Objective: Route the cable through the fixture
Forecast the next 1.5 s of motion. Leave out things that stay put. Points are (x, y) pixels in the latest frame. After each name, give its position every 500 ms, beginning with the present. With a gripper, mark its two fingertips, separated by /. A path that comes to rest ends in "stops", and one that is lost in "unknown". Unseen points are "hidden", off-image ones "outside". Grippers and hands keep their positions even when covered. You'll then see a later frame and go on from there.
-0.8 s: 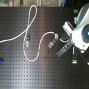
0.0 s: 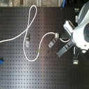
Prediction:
robot's right gripper: (71, 39)/(70, 38) (70, 38)/(69, 37) (69, 38)/(69, 37) (68, 38)/(68, 37)

